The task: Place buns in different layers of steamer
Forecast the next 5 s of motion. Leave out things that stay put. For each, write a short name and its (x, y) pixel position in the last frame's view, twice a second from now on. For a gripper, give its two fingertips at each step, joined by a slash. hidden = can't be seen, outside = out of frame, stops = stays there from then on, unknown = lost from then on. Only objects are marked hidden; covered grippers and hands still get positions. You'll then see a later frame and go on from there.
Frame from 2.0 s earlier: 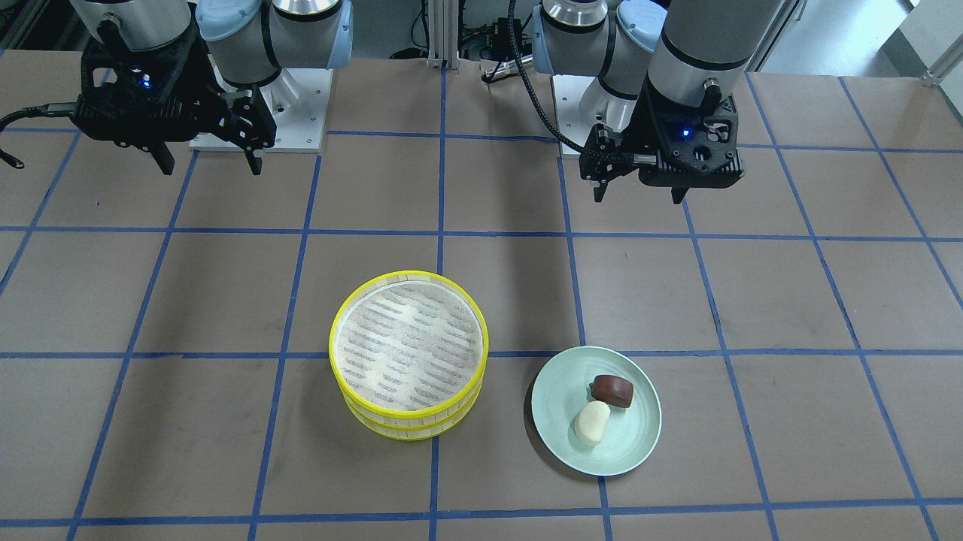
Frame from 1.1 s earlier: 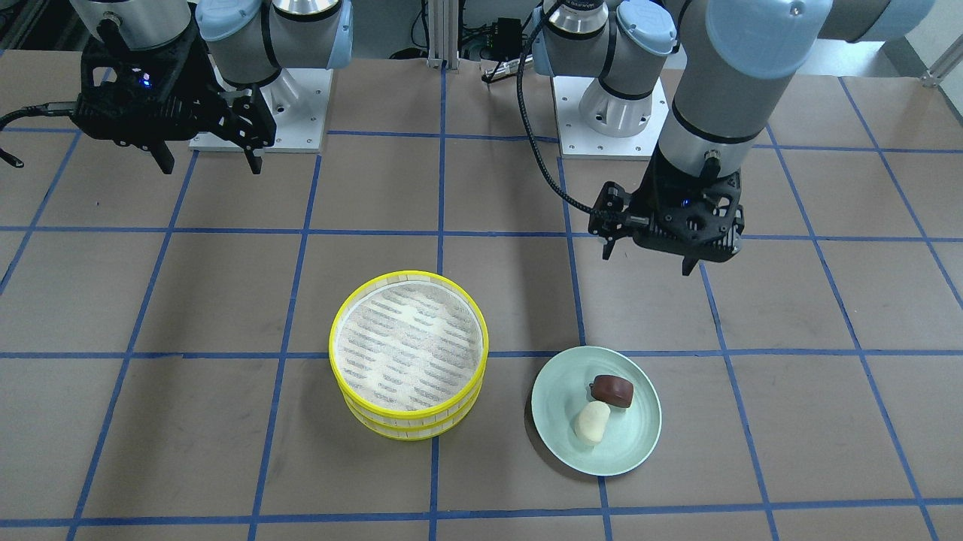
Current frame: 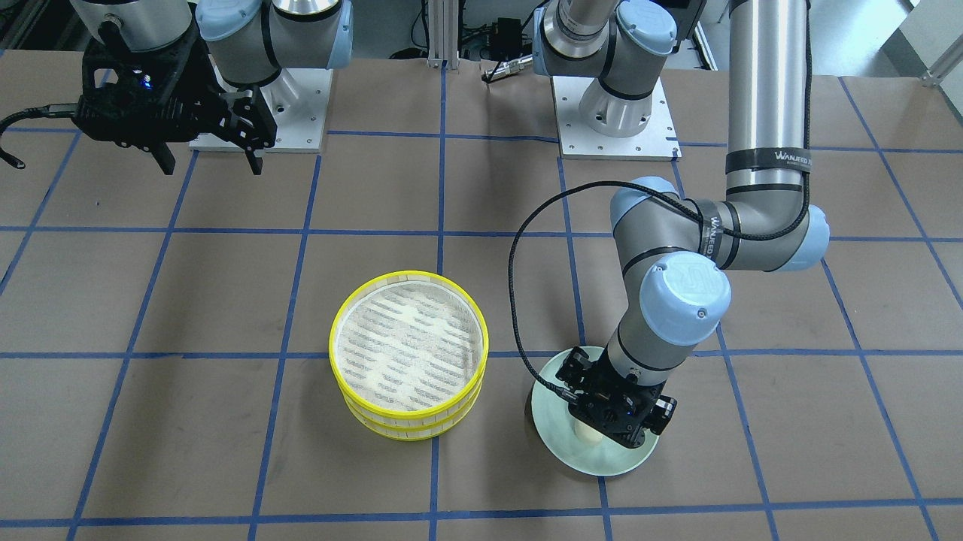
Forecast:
white bun: (591, 422) hidden hidden hidden hidden hidden (587, 403) (581, 386) (574, 383) (567, 381) (566, 386)
robot's left gripper: (629, 426)/(574, 395) (616, 418)/(566, 388) (613, 427)/(564, 397) (609, 432)/(565, 405) (594, 428)/(569, 414) (588, 418)/(581, 414) (590, 399)/(583, 395) (578, 377)/(571, 373) (568, 375)/(562, 372) stops
robot's right gripper: (255, 170)/(175, 169) (254, 170)/(174, 169) (254, 169)/(173, 168) (254, 169)/(173, 168) (254, 169)/(173, 168) (254, 168)/(173, 167) (253, 169)/(172, 168) (252, 170)/(171, 168) (271, 187)/(193, 187) (344, 277)/(274, 279) (355, 323)/(292, 324)

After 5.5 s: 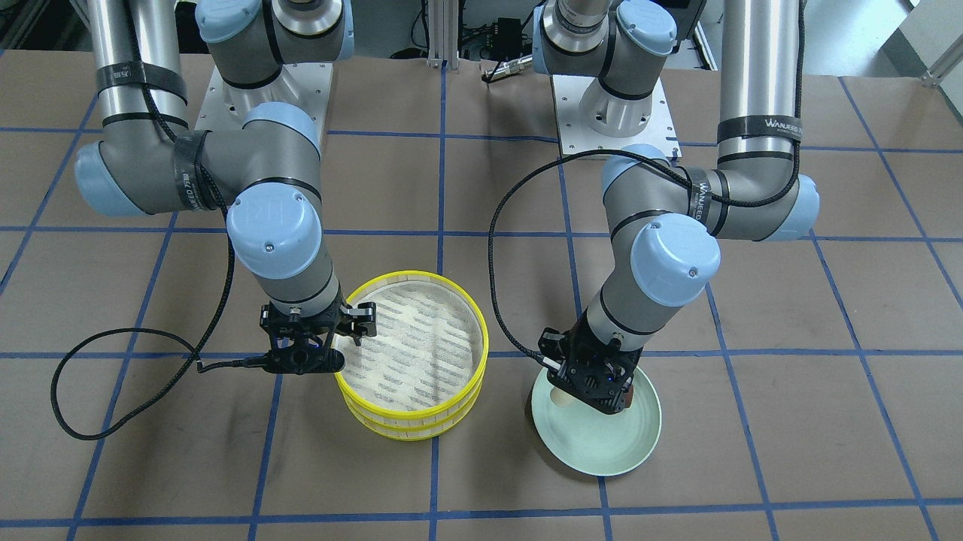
yellow-rimmed steamer layer: (409, 349) (398, 344) (388, 339) (337, 281) (276, 209) (220, 142) (222, 137) (224, 131) (225, 131) (233, 141) (283, 203)
white bun: (564, 392) (564, 393) (564, 394) hidden hidden hidden hidden hidden hidden (357, 365) (357, 365)
robot's left gripper: (565, 388)/(560, 384) (566, 389)/(560, 386) (565, 389)/(559, 386) (560, 389)/(555, 386) (496, 376)/(490, 374) (436, 361)/(429, 358) (434, 361)/(401, 346) (446, 363)/(392, 338) (448, 361)/(394, 338) (490, 369)/(433, 347) (592, 397)/(535, 369)
robot's right gripper: (356, 336)/(303, 337) (337, 339)/(323, 339) (322, 335)/(316, 335) (228, 268)/(222, 268) (141, 182)/(133, 181) (129, 130)/(121, 129) (131, 121)/(124, 121) (133, 120)/(126, 120) (134, 120)/(126, 119) (142, 127)/(134, 126) (209, 208)/(202, 208)

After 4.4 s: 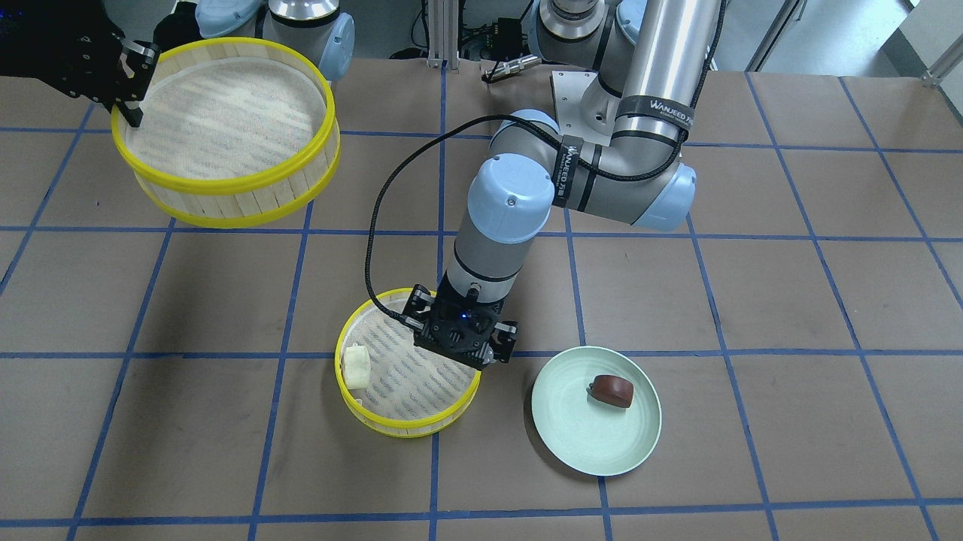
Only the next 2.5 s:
yellow-rimmed steamer layer: (226, 132) (275, 194) (327, 253) (383, 303) (409, 331) (411, 342)
robot's left gripper: (479, 366)/(422, 344) (579, 394)/(521, 367) (631, 398)/(579, 366) (638, 399)/(590, 366) (633, 402)/(587, 369) (621, 399)/(595, 380)
robot's right gripper: (138, 124)/(130, 123) (196, 191)/(189, 191) (284, 292)/(278, 292) (323, 319)/(317, 319) (329, 328)/(323, 328) (332, 340)/(327, 341)

